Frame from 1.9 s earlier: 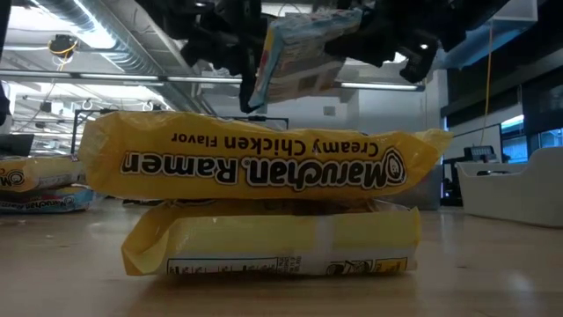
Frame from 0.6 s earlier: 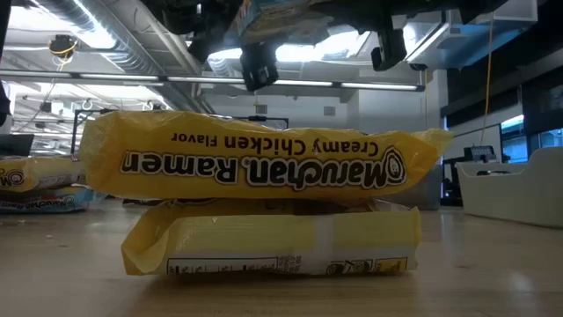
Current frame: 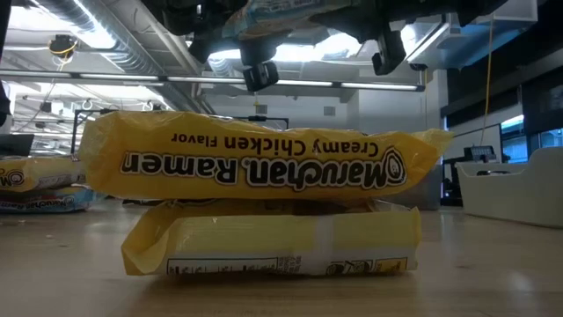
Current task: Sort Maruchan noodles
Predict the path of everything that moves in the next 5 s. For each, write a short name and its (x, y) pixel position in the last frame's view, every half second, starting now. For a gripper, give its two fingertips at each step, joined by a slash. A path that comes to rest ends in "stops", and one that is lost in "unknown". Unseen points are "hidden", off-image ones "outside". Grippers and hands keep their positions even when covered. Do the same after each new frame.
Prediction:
light blue ramen packet: (285, 11) (290, 6) (300, 12) (311, 17) (323, 19) (329, 21) (335, 26) (362, 81) (389, 131) hidden hidden
robot's left gripper: (288, 26)/outside (282, 18)/outside (299, 22)/(297, 11) (321, 24)/(325, 17) (337, 18)/(342, 11) (343, 17)/(348, 9) (294, 23)/(298, 10) (277, 74)/(278, 63) (270, 79)/(271, 67) stops
robot's right gripper: (310, 19)/(308, 7) (321, 26)/(319, 3) (349, 62)/(347, 68) (348, 44)/(346, 60) (345, 13)/(340, 31) (340, 1)/(337, 9) (338, 15)/(337, 21) (367, 88)/(368, 86) (392, 134)/(393, 134) (403, 161)/(403, 160) (399, 177)/(397, 174)

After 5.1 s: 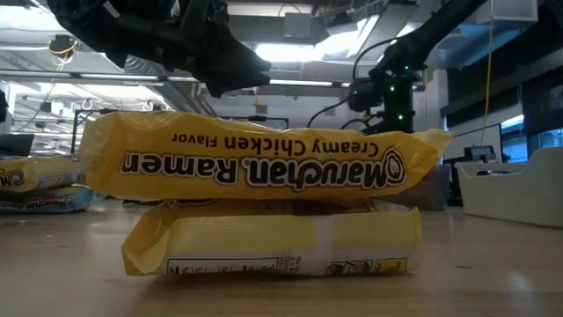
robot's left gripper: (270, 79)/(271, 67) (270, 79)/(271, 67) (272, 76)/(275, 64) (265, 100)/(270, 90) (210, 117)/(214, 111) (71, 122)/(71, 109) outside (41, 142)/(42, 148) (70, 142)/(69, 149) (104, 146)/(111, 151) (88, 163)/(99, 169)
robot's right gripper: (399, 177)/(397, 173) (393, 165)/(393, 158) (384, 126)/(387, 123) (326, 112)/(326, 115) (317, 111)/(315, 114) (314, 121)/(312, 124) stops

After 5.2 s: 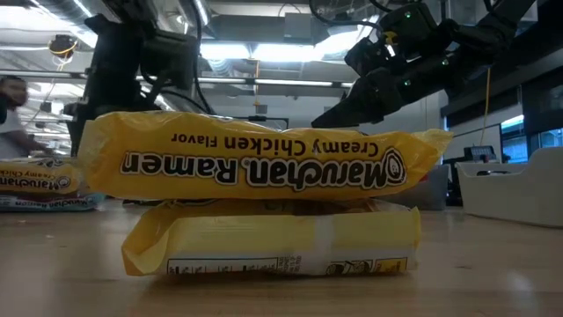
light blue ramen packet: (47, 199) (43, 199) (45, 197) (47, 195) (49, 195) (51, 195) (82, 194) (125, 193) hidden hidden hidden
yellow creamy chicken ramen packet: (29, 176) (26, 170) (73, 170) (121, 171) (125, 176) (129, 180) (131, 183) (130, 185) stops
robot's left gripper: (86, 171)/(96, 177) (93, 175)/(94, 176) (110, 143)/(110, 143) (133, 139)/(133, 139) (143, 146)/(146, 150) (98, 150)/(100, 150) (72, 194)/(71, 198) (216, 186)/(219, 184) (197, 159)/(198, 157) (174, 205)/(176, 205) (175, 202)/(178, 204)
robot's right gripper: (315, 123)/(313, 125) (315, 122)/(313, 125) (314, 122)/(313, 125) (314, 122)/(313, 126) (316, 121)/(313, 126) (315, 121)/(313, 126) (314, 119)/(312, 124) (313, 109)/(309, 115) (302, 95)/(299, 106) (262, 158)/(269, 166) (260, 166)/(272, 184)

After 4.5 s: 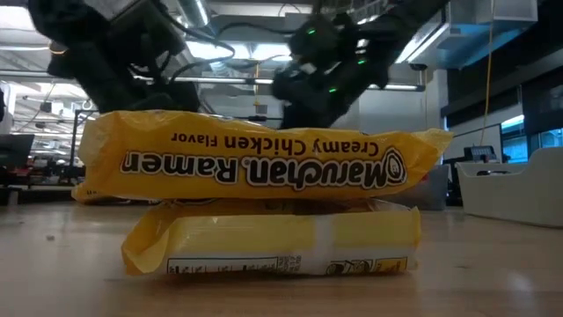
light blue ramen packet: hidden hidden hidden hidden hidden hidden (249, 136) (304, 81) (388, 114) (398, 136) (408, 159)
robot's left gripper: (174, 205)/(176, 205) (175, 202)/(178, 204) (180, 200)/(183, 200) (179, 201)/(182, 202) (194, 186)/(198, 184) (198, 168)/(199, 163) (193, 132)/(192, 120) (196, 129)/(197, 118) (200, 125)/(203, 113) stops
robot's right gripper: (262, 158)/(269, 166) (260, 166)/(272, 184) (244, 178)/(263, 200) (213, 148)/(231, 176) (217, 157)/(235, 181) (220, 161)/(227, 170) (245, 130)/(248, 134) (306, 68)/(307, 73) (383, 103)/(384, 104) (397, 122)/(397, 122) (408, 152)/(407, 151)

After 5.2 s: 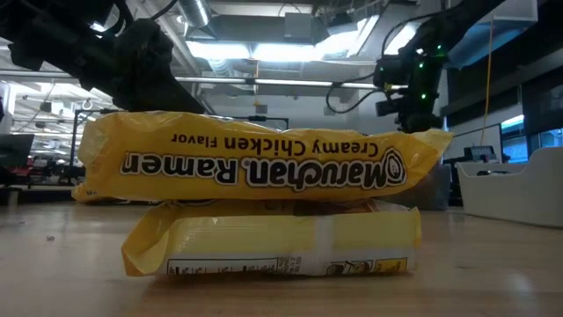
light blue ramen packet: (412, 167) (412, 182) stops
robot's left gripper: (200, 125)/(204, 113) (200, 125)/(204, 113) (203, 121)/(207, 110) (222, 119)/(226, 108) (275, 125)/(280, 124) (302, 135)/(307, 138) (297, 151)/(302, 159) (283, 179)/(286, 187) (283, 186)/(284, 189) (271, 197)/(271, 198) (293, 120)/(293, 120)
robot's right gripper: (406, 161)/(404, 160) (406, 163)/(405, 159) (381, 138)/(381, 138) (330, 118)/(324, 119) (357, 147)/(347, 143) (396, 134)/(383, 131) (409, 137)/(396, 134) (407, 152)/(399, 148) (404, 150)/(396, 146) (404, 150)/(396, 147) (396, 143)/(389, 139)

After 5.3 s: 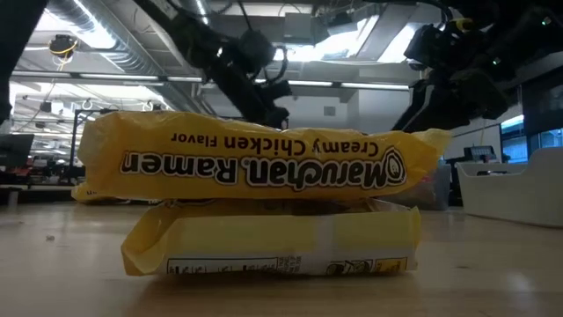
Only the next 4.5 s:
robot's left gripper: (286, 145)/(288, 146) (274, 180)/(280, 181) (255, 189)/(259, 191) (268, 148)/(271, 148) (260, 163)/(265, 163) (247, 185)/(253, 186) (240, 202)/(245, 203) (235, 204)/(240, 204) (244, 200)/(247, 199) (246, 198)/(250, 197)
robot's right gripper: (395, 143)/(390, 139) (393, 141)/(389, 138) (365, 103)/(364, 105) (336, 101)/(342, 113) (299, 138)/(313, 148) (291, 174)/(306, 187) (287, 186)/(304, 200) (281, 179)/(297, 194) (282, 185)/(299, 202) (274, 182)/(290, 202)

